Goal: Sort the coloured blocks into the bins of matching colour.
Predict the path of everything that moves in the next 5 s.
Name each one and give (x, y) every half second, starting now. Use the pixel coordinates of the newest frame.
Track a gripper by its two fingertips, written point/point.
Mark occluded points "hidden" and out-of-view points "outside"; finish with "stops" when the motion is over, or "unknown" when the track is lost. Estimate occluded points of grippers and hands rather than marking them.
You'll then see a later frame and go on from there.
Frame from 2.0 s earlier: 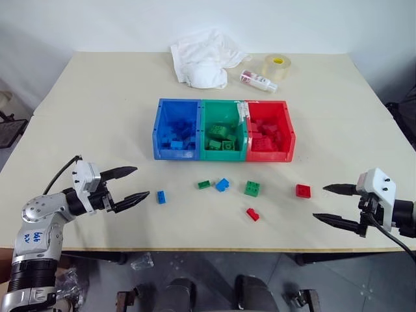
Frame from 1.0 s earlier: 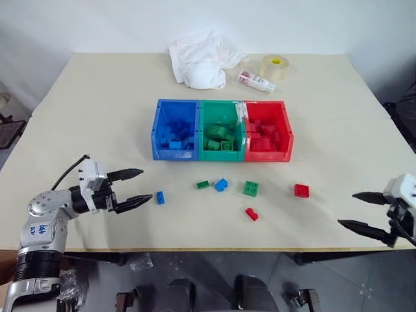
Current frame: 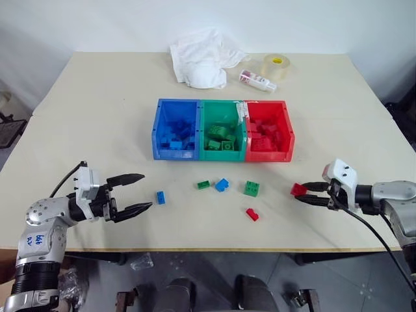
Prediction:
square red block: (298, 190) (269, 136) (260, 125) (259, 125) (262, 125) (263, 125) (263, 125) (261, 125) (259, 124) stops
narrow red block: (252, 214) (251, 214) (251, 214) (251, 213) (253, 214) (261, 207) (272, 195) (276, 176) (269, 145) (268, 127) (267, 126)
left gripper: (145, 176)/(153, 203) (149, 169)/(160, 194) (150, 168)/(161, 193) (147, 169)/(157, 195) (148, 172)/(158, 198) (149, 173)/(159, 199) (151, 170)/(161, 196) (155, 168)/(165, 194) (159, 164)/(169, 191) (157, 164)/(166, 191) (148, 173)/(156, 201)
right gripper: (301, 185)/(294, 197) (275, 127)/(266, 142) (283, 134)/(271, 158) (315, 183)/(307, 213) (276, 200)/(273, 231) (255, 196)/(254, 218) (255, 186)/(255, 196) (259, 165)/(256, 175) (264, 129)/(255, 150) (291, 141)/(280, 168) (301, 177)/(292, 204)

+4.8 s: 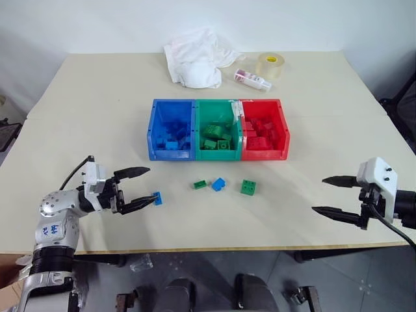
square green block: (248, 187) (248, 187) (249, 185) (229, 152) (206, 132) (208, 134) (209, 134) (211, 134) (209, 134) stops
bright blue block: (218, 185) (218, 185) (219, 185) (217, 185) (215, 185) (217, 185) (218, 185) (220, 185) (214, 184) (209, 183) (208, 183)
left gripper: (150, 169)/(159, 196) (146, 178)/(152, 207) (139, 183)/(147, 214) (142, 180)/(150, 210) (144, 177)/(153, 207) (150, 173)/(157, 202) (151, 174)/(157, 204) (151, 178)/(158, 208) stops
right gripper: (322, 181)/(311, 207) (269, 172)/(263, 200) (252, 178)/(248, 192) (236, 133)/(229, 151) (235, 113)/(224, 137) (273, 155)/(266, 182) (261, 167)/(257, 195) (229, 171)/(229, 198) (221, 172)/(221, 189) (213, 174)/(214, 180) (208, 172)/(208, 191)

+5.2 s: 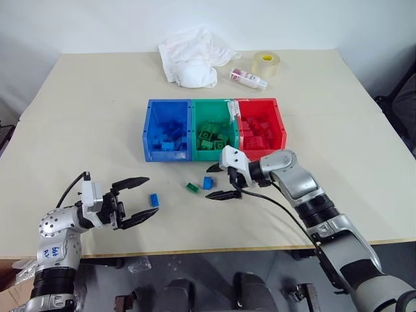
bright blue block: (208, 183) (207, 182) (186, 131) (167, 132) (170, 133) (177, 133) (175, 133) (174, 133) stops
narrow green block: (192, 188) (192, 188) (188, 189) (186, 190) (189, 189) (194, 187) (193, 188) (192, 187) (198, 170) (211, 148) (221, 130)
left gripper: (150, 179)/(159, 208) (149, 181)/(159, 210) (149, 181)/(159, 210) (148, 180)/(159, 209) (148, 178)/(157, 209) (147, 177)/(154, 207) (147, 179)/(156, 210) (146, 181)/(155, 212) (144, 181)/(155, 210) (140, 180)/(153, 208) (127, 189)/(144, 214)
right gripper: (206, 172)/(205, 196) (202, 177)/(201, 189) (185, 123)/(179, 139) (169, 105)/(158, 133) (215, 136)/(208, 166) (280, 177)/(277, 207) (206, 173)/(203, 200) (189, 181)/(188, 193) (201, 172)/(201, 186) (223, 161)/(223, 184) (251, 162)/(254, 191)

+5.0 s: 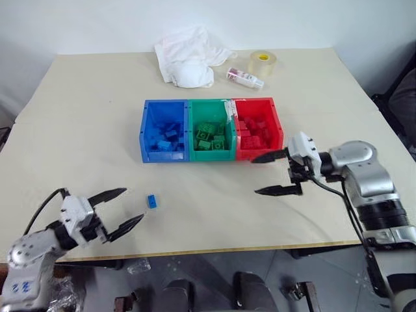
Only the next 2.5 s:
square red block: (252, 124) (258, 124) (260, 125) stops
narrow red block: (261, 125) (268, 126) (271, 126) (270, 126) (272, 126) (274, 126)
square green block: (203, 134) (209, 134) (212, 134) (211, 134) (212, 134) (214, 133)
bright blue block: (171, 134) (177, 133) (179, 132) (178, 133) hidden hidden
narrow green block: (221, 130) (227, 130) (230, 130) (229, 130) (230, 130) (232, 129)
narrow blue block: (151, 201) (156, 199) (158, 198) (160, 184) (167, 149) (171, 125)
left gripper: (127, 189)/(144, 214) (115, 200)/(135, 226) (146, 183)/(157, 206) (164, 171)/(171, 189) (172, 136)/(182, 152) (176, 107)/(192, 127)
right gripper: (251, 162)/(254, 191) (252, 171)/(256, 200) (248, 175)/(250, 205) (254, 176)/(253, 206) (260, 172)/(257, 202) (265, 168)/(259, 197)

